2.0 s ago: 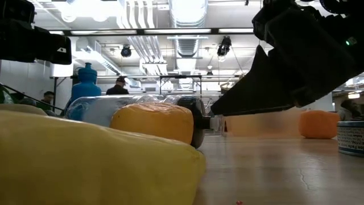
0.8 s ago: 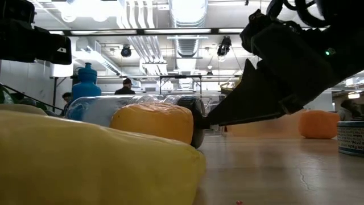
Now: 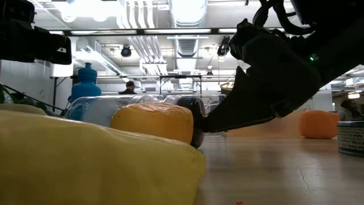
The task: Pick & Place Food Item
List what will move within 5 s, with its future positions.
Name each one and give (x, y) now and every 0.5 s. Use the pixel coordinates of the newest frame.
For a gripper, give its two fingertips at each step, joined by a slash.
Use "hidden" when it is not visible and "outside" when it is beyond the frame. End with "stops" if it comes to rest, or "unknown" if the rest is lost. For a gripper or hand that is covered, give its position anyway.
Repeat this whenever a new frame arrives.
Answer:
clear bottle with black cap: (142, 121) (142, 121) (142, 122) (142, 122) (142, 122) (141, 122) (141, 121) (142, 121) (152, 98) (179, 59) (229, 34)
robot's right gripper: (203, 128)/(210, 129) (204, 129)/(210, 130) (208, 131)/(211, 132) (206, 130)/(211, 130) (204, 127)/(209, 127) (206, 127)/(208, 127) (206, 127)/(208, 127) (207, 126)/(209, 126) (217, 94)/(219, 96) (244, 35)/(245, 42) outside

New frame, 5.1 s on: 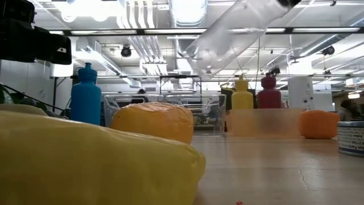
clear bottle with black cap: (240, 30) (257, 20) (264, 22) (280, 33) (286, 41) (291, 48) (292, 52) (289, 60) (290, 71) (291, 80) (289, 89)
robot's right gripper: outside outside outside outside outside (314, 4)/(321, 5) (303, 5)/(309, 4) (296, 14)/(301, 13) (296, 25)/(301, 25) (296, 35)/(301, 34) (294, 44)/(300, 43)

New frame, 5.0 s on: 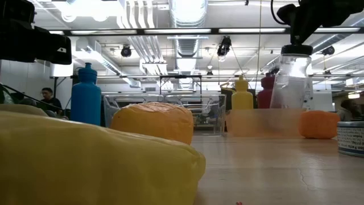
clear bottle with black cap: (289, 89) (286, 92) (278, 99) (270, 105) (266, 109) stops
robot's right gripper: (294, 44)/(300, 43) (291, 44)/(300, 44) (291, 44)/(300, 44) (291, 44)/(300, 44) (288, 34)/(298, 36) (273, 25)/(280, 32) (284, 29)/(288, 33) (297, 40)/(299, 45) (307, 61)/(309, 63) (313, 68)/(313, 69) (304, 36)/(305, 40)

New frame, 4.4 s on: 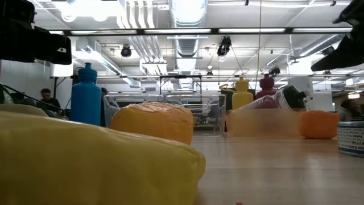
robot's right gripper: (311, 68)/(311, 68) (305, 42)/(305, 46) (290, 9)/(291, 12) (289, 21)/(289, 23) (297, 34)/(298, 39) (308, 56)/(310, 60) (311, 65)/(314, 70) (312, 69)/(320, 77) (312, 77)/(322, 85) (308, 77)/(319, 84) (308, 75)/(316, 81)

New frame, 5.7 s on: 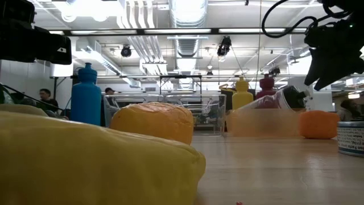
robot's right gripper: (307, 85)/(316, 89) (304, 89)/(314, 92) (305, 92)/(316, 95) (301, 94)/(312, 97) (297, 94)/(307, 96) (297, 97)/(304, 98) stops

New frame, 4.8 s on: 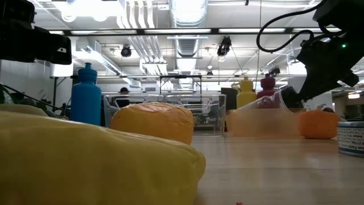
clear bottle with black cap: (264, 109) (264, 109) (264, 102) (277, 88) (280, 80) (264, 81) (259, 79) (262, 74) (271, 78) (279, 79) (281, 81)
robot's right gripper: (300, 98)/(303, 99) (300, 98)/(303, 99) (298, 85)/(301, 86) (313, 58)/(315, 60) (311, 41)/(314, 42) (283, 42)/(286, 43) (281, 42)/(284, 44) (285, 35)/(288, 37) (296, 41)/(299, 43) (303, 38)/(307, 40) (310, 38)/(313, 41)

